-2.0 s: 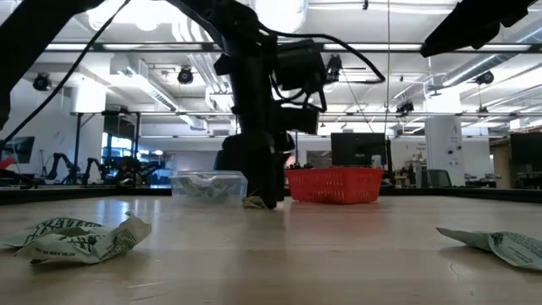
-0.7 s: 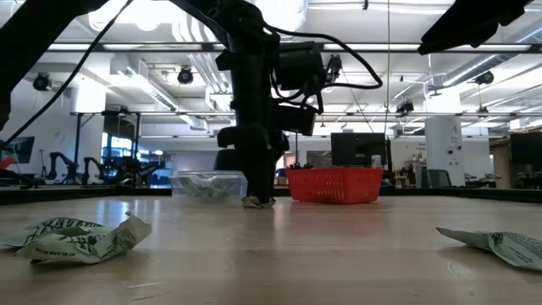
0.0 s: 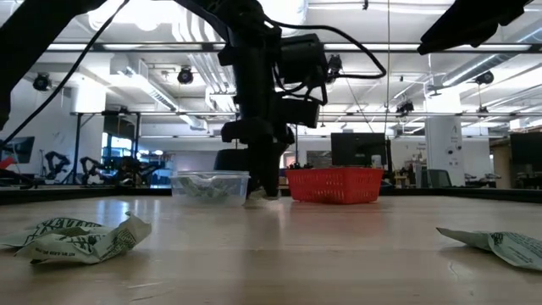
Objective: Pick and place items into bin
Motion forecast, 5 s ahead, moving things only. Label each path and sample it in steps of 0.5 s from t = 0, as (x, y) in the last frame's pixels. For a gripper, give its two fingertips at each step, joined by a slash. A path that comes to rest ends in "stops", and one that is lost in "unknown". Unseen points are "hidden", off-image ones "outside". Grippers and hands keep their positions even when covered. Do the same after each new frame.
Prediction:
small crumpled paper wrapper: (263, 194) (268, 143) (228, 140) (216, 155) (214, 171) (213, 186) stops
printed paper wrapper: (53, 233) (53, 233) (53, 233) (53, 233) (53, 233) (53, 233) (53, 233) (51, 232) (58, 224) (112, 189) (166, 155)
robot's left gripper: (273, 197)/(273, 197) (277, 155)/(277, 155) (241, 127)/(241, 127) (213, 161)/(211, 161) (188, 142)/(180, 142) (141, 91)/(118, 87) (95, 146)/(52, 146) (89, 185)/(46, 185) (67, 228)/(15, 233) (49, 226)/(28, 229) (145, 158)/(145, 158)
robot's right gripper: (423, 43)/(419, 52) (423, 45)/(419, 54) (423, 49)/(419, 56) (421, 48)/(418, 55) (421, 56)/(417, 64) outside outside outside outside outside outside

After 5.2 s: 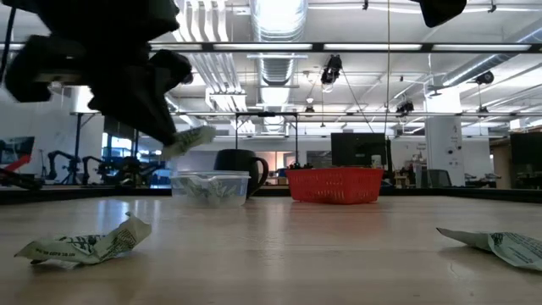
printed paper wrapper: (188, 141) (210, 147) (217, 159) (214, 175) (212, 186) stops
printed paper wrapper: (501, 247) (501, 247) (501, 247) (501, 247) (501, 247) (501, 247) (501, 247) (504, 244) (506, 241) (519, 241) (445, 181)
robot's left gripper: (172, 141)/(172, 141) (209, 141)/(209, 141) (203, 158)/(201, 160) (190, 146)/(185, 150) (156, 138)/(149, 139) (150, 106)/(141, 104) (150, 109)/(141, 107) (148, 113)/(139, 112) stops
robot's right gripper: outside outside outside (450, 23)/(410, 50) (463, 136)/(415, 152) (471, 202)/(430, 199) (482, 226)/(446, 220) (509, 282)/(463, 266) (520, 274)/(494, 266) (510, 251)/(509, 251) (424, 158)/(424, 158)

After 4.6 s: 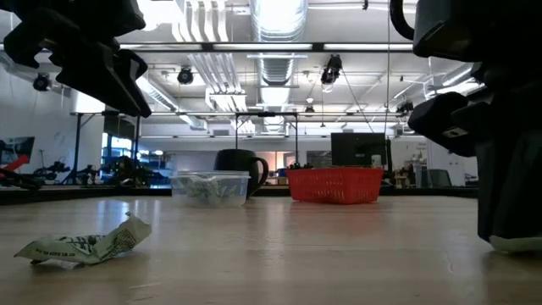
printed paper wrapper: (522, 241) (425, 166) (347, 113) (343, 141) (350, 158) hidden hidden hidden hidden hidden hidden
robot's left gripper: (148, 113)/(139, 112) (149, 112)/(140, 111) (149, 112)/(140, 111) (149, 112)/(140, 111) (154, 112)/(145, 112) (160, 109)/(150, 108) (152, 155)/(125, 152) (136, 138)/(96, 129) (73, 88)/outside (68, 183)/outside (90, 229)/(2, 255)
robot's right gripper: (500, 246)/(500, 246) (399, 133)/(399, 133) (335, 111)/(335, 110) (339, 144)/(339, 143) (349, 157)/(350, 156) (348, 157)/(353, 150) (345, 138)/(347, 131) (363, 78)/(363, 76) (376, 69)/(375, 68) stops

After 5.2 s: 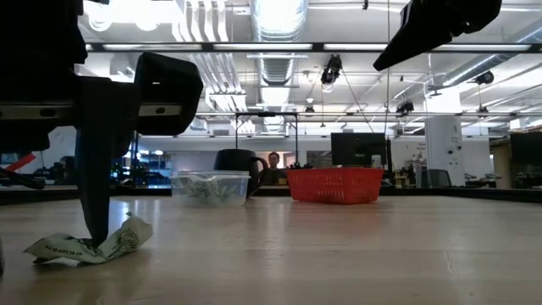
printed paper wrapper: (92, 243) (109, 238) (164, 168) (229, 94) (226, 131) (208, 180) stops
robot's left gripper: (96, 232)/(12, 257) (98, 238)/(73, 246) (154, 178)/(152, 179) (228, 94)/(227, 94) (230, 128)/(230, 128) (214, 146)/(212, 149) (229, 112)/(227, 116) (233, 29)/(234, 28) (201, 44)/(201, 41) (178, 53)/(176, 47) (159, 56)/(154, 50)
robot's right gripper: (376, 69)/(375, 69) (376, 69)/(375, 69) (376, 70)/(376, 69) (377, 71)/(376, 71) (377, 72)/(377, 71) (377, 72)/(376, 71) (367, 54)/(367, 53) (356, 2)/(356, 2) outside (437, 6)/(433, 9) (458, 12)/(452, 15)

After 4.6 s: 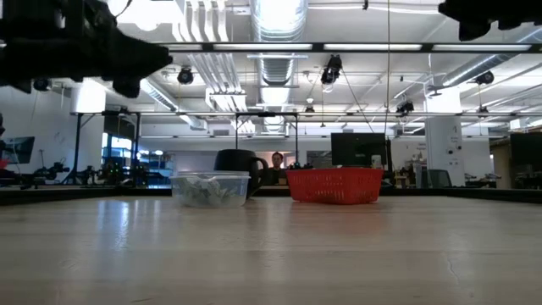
robot's left gripper: (172, 55)/(169, 48) (156, 49)/(150, 43) (138, 47)/(131, 42) (133, 43)/(126, 38) (134, 50)/(127, 46) (133, 62)/(125, 58) (133, 64)/(126, 60) (135, 71)/(128, 68) (136, 77)/(129, 75) (137, 85)/(129, 83) (138, 91)/(130, 89)
robot's right gripper: (443, 4)/(438, 8) (463, 1)/(457, 5) outside (473, 2)/(464, 5) (444, 36)/(439, 38) (438, 70)/(432, 72) (437, 73)/(432, 74) (436, 77)/(431, 79) stops

